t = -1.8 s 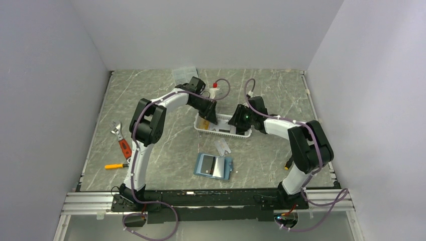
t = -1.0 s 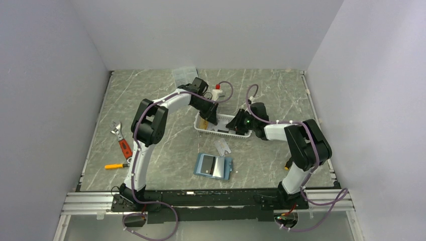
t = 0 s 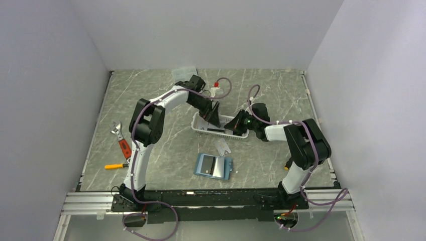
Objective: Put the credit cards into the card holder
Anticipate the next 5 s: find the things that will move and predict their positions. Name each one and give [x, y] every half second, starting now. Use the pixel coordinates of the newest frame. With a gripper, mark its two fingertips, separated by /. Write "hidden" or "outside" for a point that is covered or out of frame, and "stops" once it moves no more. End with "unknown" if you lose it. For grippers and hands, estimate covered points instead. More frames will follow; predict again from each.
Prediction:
silver card with black stripe: [216, 127] [218, 125] [220, 124] [221, 123] [221, 123] [221, 123] [220, 123] [219, 123] [218, 124] [219, 125] [218, 138]
robot's left gripper: [215, 122]/[220, 126] [213, 111]/[215, 118] [218, 115]/[218, 124] [221, 117]/[218, 127] [222, 119]/[219, 130] [221, 120]/[219, 130] [221, 121]/[218, 129] [221, 125]/[217, 131] [214, 119]/[210, 122] [215, 120]/[213, 122] [216, 123]/[215, 124]
robot's right gripper: [225, 126]/[225, 126] [227, 119]/[227, 119] [227, 120]/[228, 120] [226, 118]/[226, 118] stops

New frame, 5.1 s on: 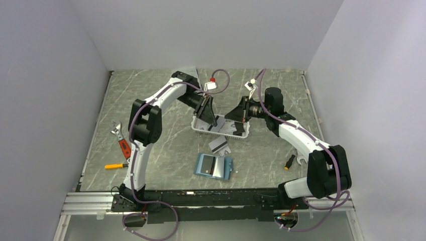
silver printed credit card: [216, 124] [217, 123] [216, 124] [216, 124] [216, 123] [220, 119] [219, 118] [211, 120] [207, 116] [201, 116] [201, 116]
robot's left gripper: [217, 124]/[217, 124] [215, 130]/[215, 130] [210, 118]/[210, 118] [210, 122]/[210, 122] [212, 123]/[212, 123] [209, 118]/[212, 121] [204, 108]/[203, 107] [205, 110]/[204, 102] [206, 110]/[205, 105] [205, 107]/[204, 103] [204, 107]/[203, 104]
robot's right gripper: [225, 116]/[225, 116] [230, 123]/[231, 123] [224, 124]/[228, 125] [222, 122]/[225, 124] [219, 122]/[220, 123] [220, 115]/[220, 115] [218, 117]/[218, 117] [215, 119]/[215, 119] [203, 117]/[204, 117] [197, 117]/[197, 117] [198, 117]/[198, 117]

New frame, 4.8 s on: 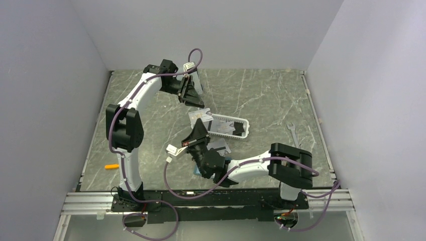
silver printed credit card: [200, 117] [202, 114] [203, 112] [205, 101] [207, 77] [206, 78] [205, 81] [205, 84] [205, 87] [212, 115] [224, 163]
robot's left gripper: [204, 106]/[204, 103] [203, 107]/[203, 107] [203, 109]/[203, 109] [203, 98]/[203, 98] [203, 75]/[203, 75] [200, 81]/[200, 81] [201, 83]/[201, 83] [201, 83]/[201, 83] [202, 87]/[202, 87] [204, 100]/[202, 99] [195, 138]/[203, 141]
robot's right gripper: [197, 119]/[197, 119] [199, 117]/[199, 117] [200, 114]/[200, 114] [198, 118]/[202, 108] [215, 103]/[231, 97] [206, 95]/[214, 92] [203, 94]/[208, 91] [200, 95]/[204, 90] [204, 88]/[205, 88] [213, 105]/[213, 105] [225, 163]/[225, 163]

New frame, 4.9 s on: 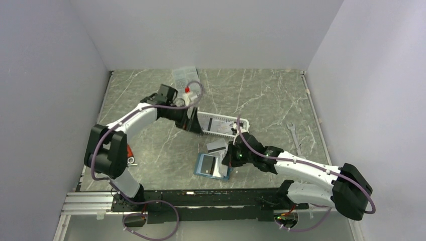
silver printed credit card: [224, 162] [227, 170] [226, 171] [225, 170] [224, 170] [224, 170] [227, 166] [224, 160] [218, 156] [213, 155] [211, 155]
robot's left gripper: [195, 131]/[203, 133] [194, 156]/[202, 161] [195, 163]/[202, 164] [198, 164]/[204, 164] [201, 161]/[203, 161] [203, 160]/[204, 161] [205, 159]/[205, 159] [205, 150]/[205, 150] stops
robot's right gripper: [223, 161]/[223, 161] [231, 168]/[231, 168] [229, 168]/[229, 168] [229, 168]/[229, 168] [229, 168]/[229, 168] [229, 168]/[230, 168] [231, 167]/[231, 167] [226, 148]/[226, 148] [217, 146]/[218, 146] [210, 143]/[210, 143] [209, 144]/[209, 144]

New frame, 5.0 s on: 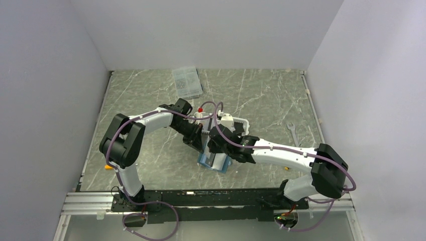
blue card holder: [215, 158] [215, 158] [215, 158] [215, 161] [214, 164] [212, 166] stops
silver printed credit card: [210, 155] [214, 156] [216, 157] [219, 158] [219, 161] [217, 167] stops
robot's left gripper: [204, 152]/[204, 152] [203, 151]/[203, 151] [203, 151]/[203, 151] [203, 152]/[203, 152] [199, 158]/[199, 158] stops
robot's right gripper: [209, 144]/[209, 144] [213, 144]/[213, 144] [215, 146]/[216, 146] [220, 151]/[220, 151] [220, 153]/[220, 153] [217, 164]/[217, 164] [213, 171]/[213, 171] [213, 167]/[213, 167] [214, 164]/[214, 164] [213, 163]/[213, 163] [211, 166]/[212, 166]

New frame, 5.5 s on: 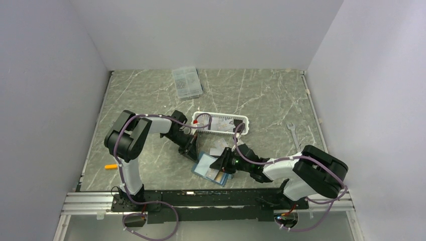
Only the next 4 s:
robot's right gripper: [210, 166]/[213, 167] [212, 168]/[212, 168] [212, 168]/[212, 169] [210, 166]/[212, 167] [215, 166]/[219, 169] [219, 169]/[219, 169] [221, 166]/[221, 166] stops

